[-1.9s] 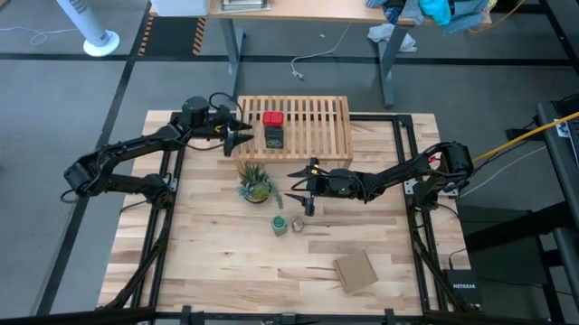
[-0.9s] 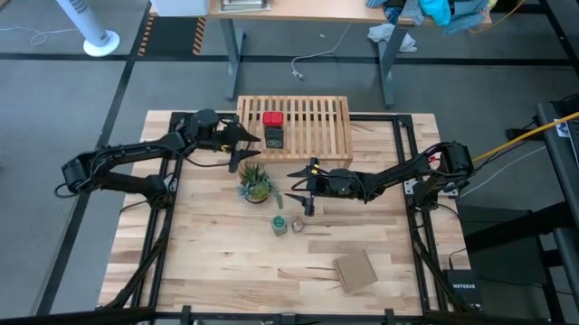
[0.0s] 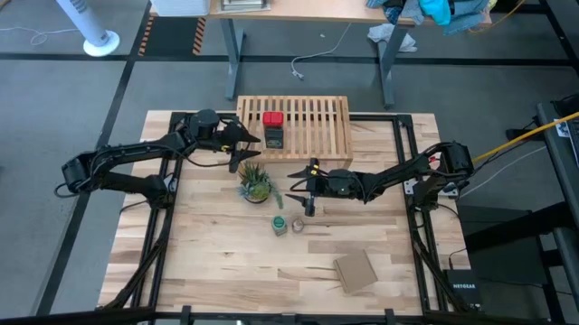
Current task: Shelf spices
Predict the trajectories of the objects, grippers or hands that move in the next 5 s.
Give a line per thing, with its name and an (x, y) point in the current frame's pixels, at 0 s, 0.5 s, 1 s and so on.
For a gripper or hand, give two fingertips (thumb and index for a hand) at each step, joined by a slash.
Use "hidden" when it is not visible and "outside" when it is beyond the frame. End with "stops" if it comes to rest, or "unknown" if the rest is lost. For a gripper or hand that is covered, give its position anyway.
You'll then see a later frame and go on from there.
black spice tin: (274, 138) (274, 138) (274, 138) (274, 138) (274, 138) (274, 138) (275, 137) (276, 136) (276, 139) (260, 135) (228, 167)
robot's left gripper: (260, 141)/(260, 152) (256, 140)/(258, 152) (258, 134)/(260, 148) (262, 136)/(263, 151) (262, 132)/(263, 147) (263, 124)/(264, 139) (269, 133)/(270, 147) (276, 130)/(276, 144) (278, 139)/(278, 146) (261, 133)/(262, 140) (231, 167)/(231, 173)
robot's right gripper: (285, 194)/(288, 176) (285, 194)/(288, 176) (285, 193)/(287, 176) (284, 193)/(287, 175) (284, 192)/(287, 174) (284, 193)/(286, 176) (284, 194)/(286, 176) (284, 194)/(286, 176) (284, 194)/(287, 177) (285, 188)/(290, 171) (288, 183)/(293, 165)

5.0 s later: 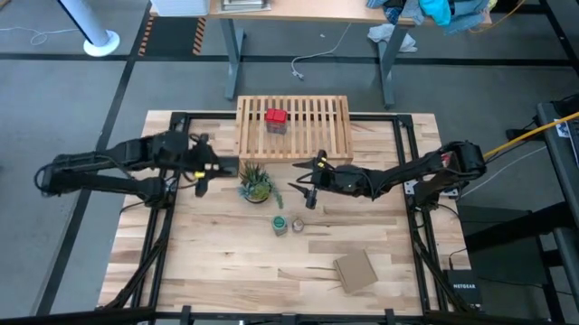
black spice tin: (228, 167) (237, 206) (251, 215) (261, 224) (257, 226) stops
robot's left gripper: (231, 167)/(231, 173) (239, 205)/(239, 211) (253, 224)/(253, 230) (262, 221)/(263, 227) (259, 220)/(260, 232) (260, 223)/(262, 234) (258, 218)/(259, 230) (258, 197)/(259, 210) (251, 150)/(255, 163) (247, 130)/(250, 142) (259, 115)/(261, 126)
robot's right gripper: (288, 183)/(293, 165) (294, 181)/(298, 163) (294, 184)/(297, 166) (294, 185)/(297, 166) (294, 186)/(297, 167) (294, 186)/(297, 167) (294, 186)/(297, 168) (294, 186)/(296, 168) (310, 176)/(313, 156) (325, 177)/(328, 157) (327, 177)/(329, 157)

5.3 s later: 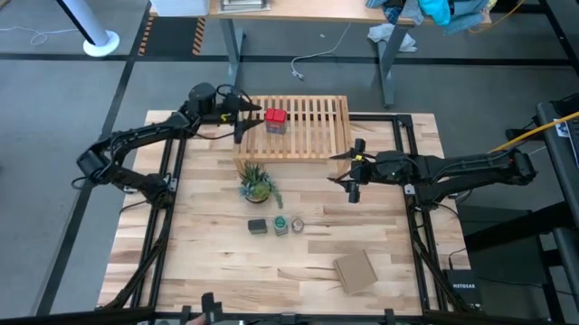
human hand: (204, 320)/(205, 313) (207, 319)/(208, 313) (209, 319)/(211, 312) (211, 320)/(212, 314) (212, 321)/(214, 315) (212, 319)/(214, 313) (217, 314)/(219, 306) (222, 309)/(225, 300) (220, 308)/(223, 298) (221, 309)/(224, 300) (226, 310)/(229, 300)
robot's left gripper: (261, 109)/(263, 120) (262, 112)/(262, 123) (262, 112)/(262, 124) (264, 114)/(264, 125) (266, 116)/(265, 128) (265, 112)/(266, 124) (272, 109)/(272, 120) (273, 109)/(274, 120) (272, 105)/(273, 116) (275, 108)/(276, 120) (275, 102)/(276, 117)

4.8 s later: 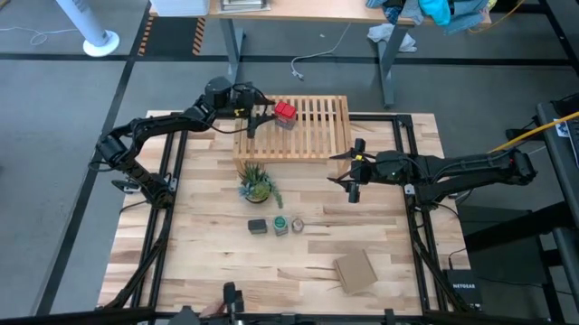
red-lidded spice tin: (285, 116) (285, 116) (286, 116) (289, 118) (280, 117) (258, 138) (241, 167) (234, 186) (231, 203) (234, 213) (240, 216)
human hand: (223, 310)/(225, 301) (231, 310)/(234, 300) (239, 310)/(243, 300) (246, 316)/(250, 308) outside outside outside outside outside outside outside
robot's left gripper: (275, 105)/(276, 117) (276, 102)/(277, 119) (286, 104)/(285, 120) (291, 114)/(291, 124) (287, 111)/(287, 120) (253, 131)/(253, 142) (232, 162)/(234, 173) (231, 182)/(233, 191) (231, 200)/(233, 208) (235, 209)/(238, 218) (241, 214)/(245, 222)

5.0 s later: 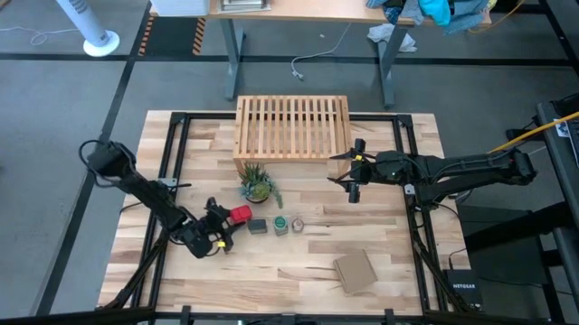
robot's left gripper: (241, 213)/(245, 222) (241, 209)/(247, 223) (243, 206)/(248, 220) (232, 184)/(239, 202) (205, 156)/(214, 173) (198, 156)/(204, 173) (207, 180)/(207, 196) (215, 199)/(216, 213) (219, 202)/(221, 216) stops
robot's right gripper: (327, 178)/(330, 158) (327, 178)/(330, 158) (327, 178)/(330, 158) (327, 178)/(330, 158) (328, 178)/(330, 158) (344, 180)/(346, 161) (352, 185)/(354, 167) stops

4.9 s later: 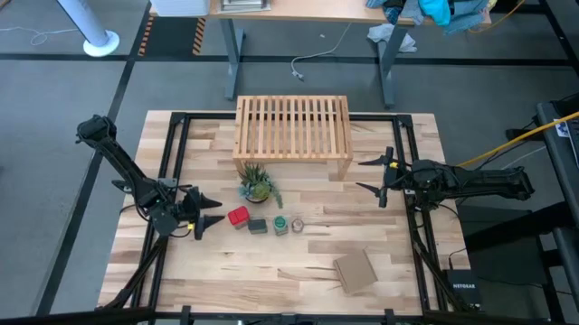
robot's left gripper: (223, 205)/(225, 217) (223, 207)/(223, 208) stops
robot's right gripper: (356, 183)/(358, 165) (356, 183)/(358, 165) (356, 183)/(358, 165) (355, 183)/(357, 164) (348, 183)/(350, 173) (328, 187)/(328, 185) (316, 199)/(317, 186) (309, 212)/(309, 200) (308, 223)/(308, 212) (302, 229)/(304, 216) (292, 235)/(293, 222)

